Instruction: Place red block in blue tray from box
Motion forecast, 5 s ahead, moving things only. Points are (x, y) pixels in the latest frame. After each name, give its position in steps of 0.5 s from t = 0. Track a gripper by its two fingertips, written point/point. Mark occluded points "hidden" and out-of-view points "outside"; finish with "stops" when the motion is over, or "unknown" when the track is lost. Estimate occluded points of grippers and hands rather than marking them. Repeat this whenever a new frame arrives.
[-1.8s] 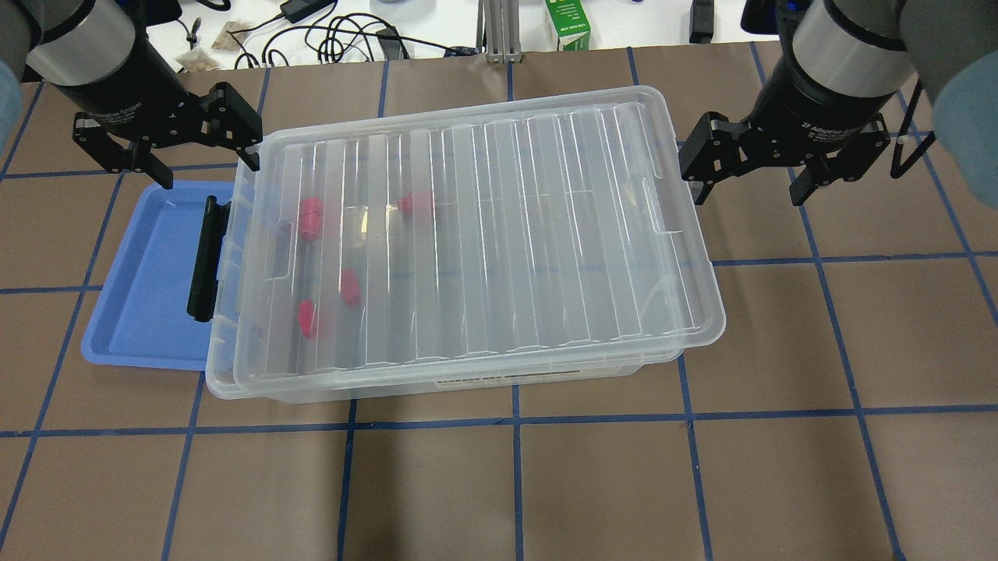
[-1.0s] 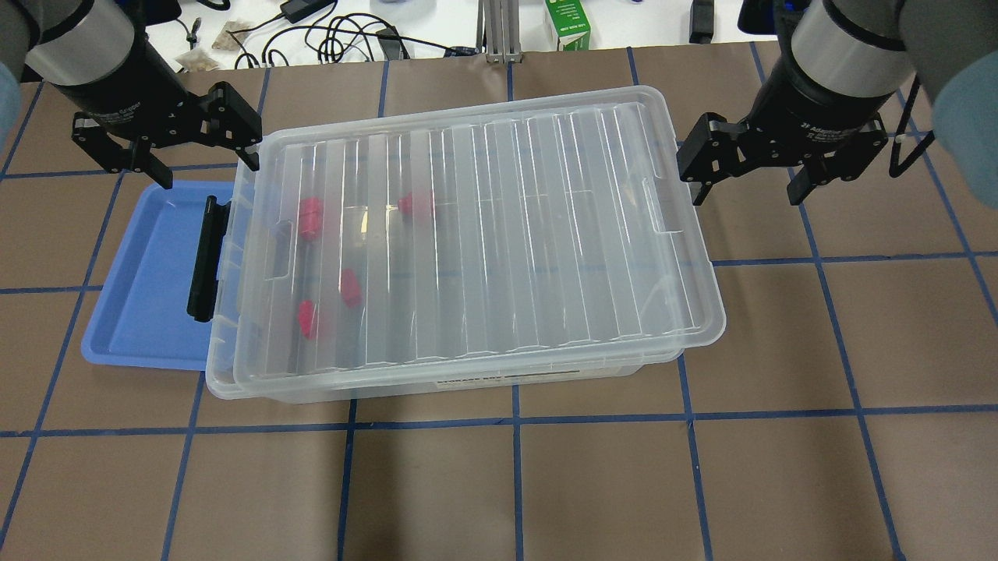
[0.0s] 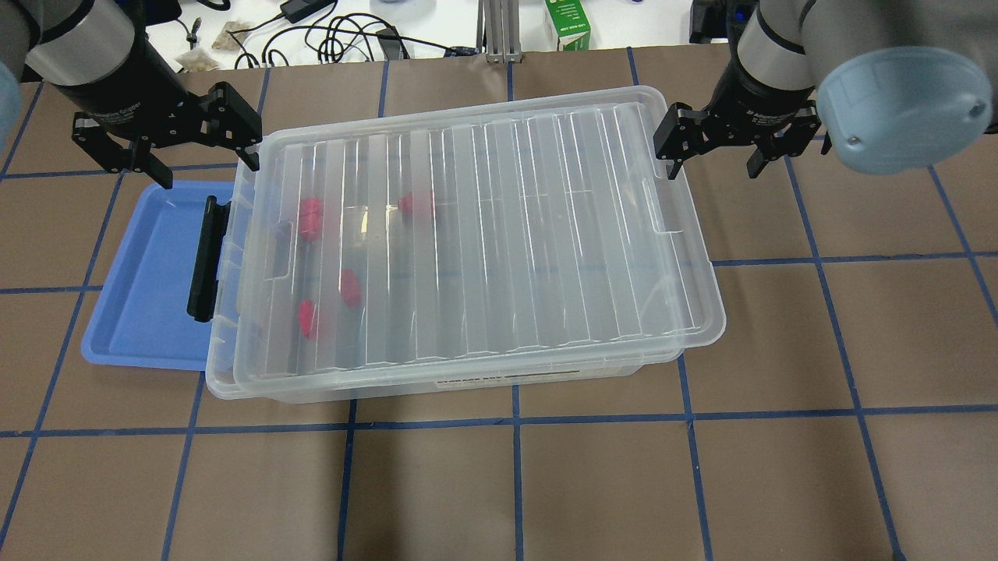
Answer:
clear plastic box lid: (468, 234) (468, 234) (468, 234) (468, 234) (473, 234) (486, 234) (511, 232) (542, 231) (564, 230) (585, 229) (605, 228)
robot's left gripper: (174, 182)/(253, 165) (174, 182)/(253, 165) (174, 182)/(253, 165) (174, 182)/(253, 165) (175, 184)/(254, 167) (177, 189)/(256, 172) (178, 189)/(257, 172) (178, 184)/(256, 167) (180, 185)/(258, 167) (188, 190)/(265, 172) (250, 217)/(314, 197)
robot's right gripper: (674, 173)/(748, 172) (686, 177)/(755, 175) (680, 198)/(746, 197) (676, 203)/(740, 202) (677, 202)/(741, 199) (689, 199)/(753, 195) (715, 197)/(781, 193) (744, 196)/(809, 190) (781, 196)/(846, 188) (804, 197)/(869, 187) (807, 197)/(872, 187)

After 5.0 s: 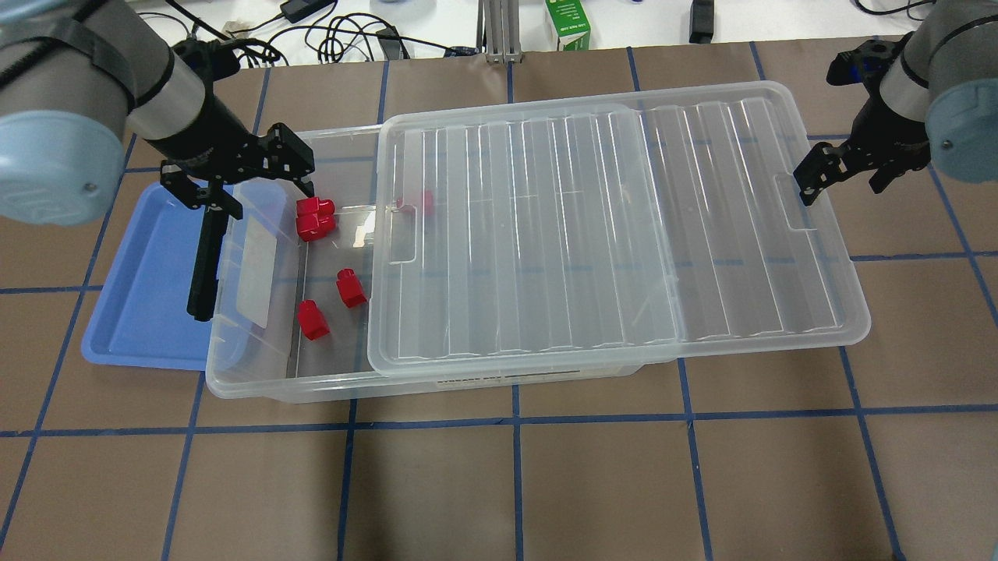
red block: (349, 287) (349, 287) (349, 287) (349, 287) (349, 287) (349, 287) (347, 289) (345, 288) (322, 247) (243, 204) (152, 203)
robot's left gripper: (247, 216)/(312, 195) (280, 252)/(338, 232) (296, 276)/(351, 254) (306, 286)/(359, 264) (316, 298)/(367, 278) (323, 304)/(372, 284) (331, 304)/(370, 288) (339, 296)/(360, 288) (320, 255)/(339, 249) (249, 206)/(272, 199) (138, 205)/(161, 199)
robot's right gripper: (807, 198)/(872, 187) (810, 189)/(876, 178) (824, 188)/(898, 178) (863, 187)/(954, 183) (896, 178)/(996, 173) (818, 172)/(914, 178) (777, 179)/(875, 190) (773, 193)/(871, 201) (763, 198)/(860, 205) (741, 212)/(837, 217) (734, 198)/(828, 200)

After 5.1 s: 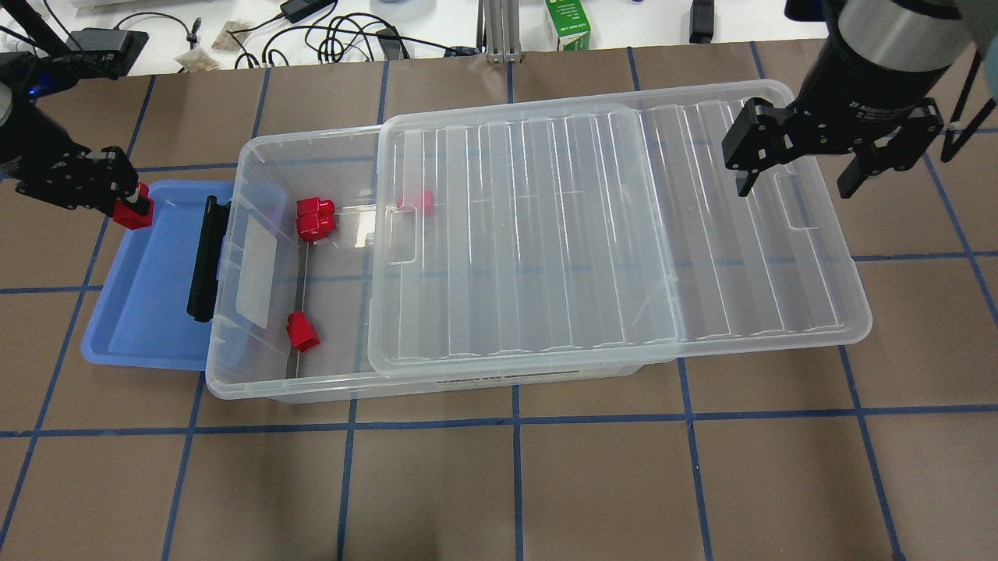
clear plastic box lid: (605, 228) (605, 228) (605, 228) (605, 228) (605, 228) (605, 228) (596, 228) (576, 228) (535, 231) (499, 233) (478, 234)
red block: (133, 209) (166, 255) (188, 272) stops
robot's left gripper: (126, 215)/(148, 210) (161, 263)/(179, 260) (176, 278)/(194, 275) (106, 238)/(158, 230) (79, 172)/(148, 157) (148, 163)/(225, 147) (158, 179)/(237, 163) (162, 199)/(241, 184) (162, 208)/(242, 193) stops
robot's right gripper: (744, 189)/(838, 191) (819, 176)/(907, 175) (865, 169)/(947, 165) (881, 174)/(954, 169) (859, 198)/(925, 195) (844, 215)/(908, 212) (828, 216)/(891, 212) (806, 217)/(868, 215) (762, 213)/(825, 215) (725, 216)/(789, 219) (705, 218)/(769, 221)

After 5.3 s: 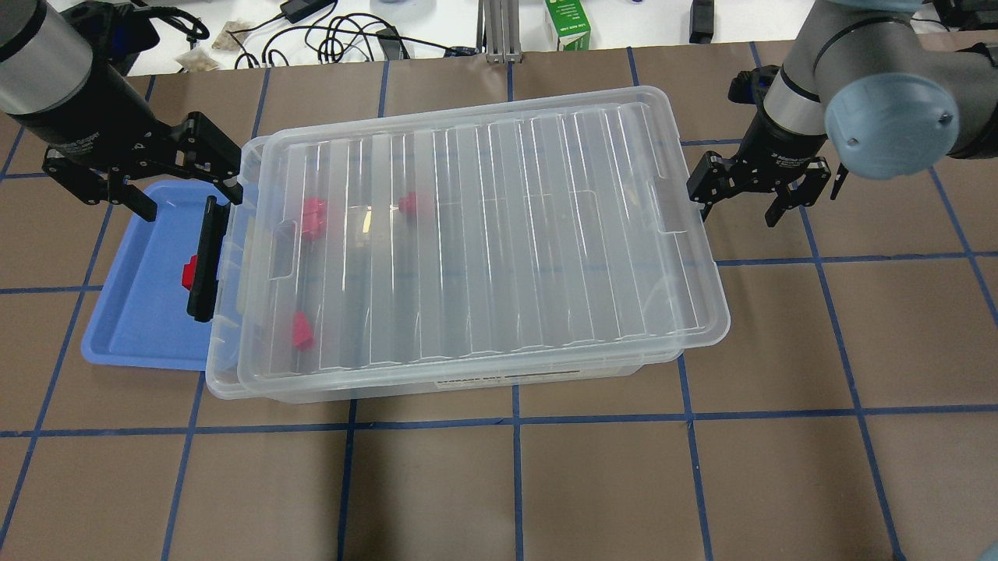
robot's left gripper: (157, 214)/(237, 198) (158, 215)/(237, 198) (157, 215)/(237, 198) (158, 215)/(237, 198) (158, 216)/(238, 199) (168, 217)/(248, 203) (193, 223)/(274, 207) (201, 221)/(281, 204) (201, 217)/(281, 199) stops
robot's right gripper: (701, 217)/(765, 221) (706, 201)/(772, 204) (731, 178)/(809, 182) (712, 191)/(797, 191) (687, 200)/(772, 196) (704, 192)/(790, 191) (713, 192)/(800, 192) stops

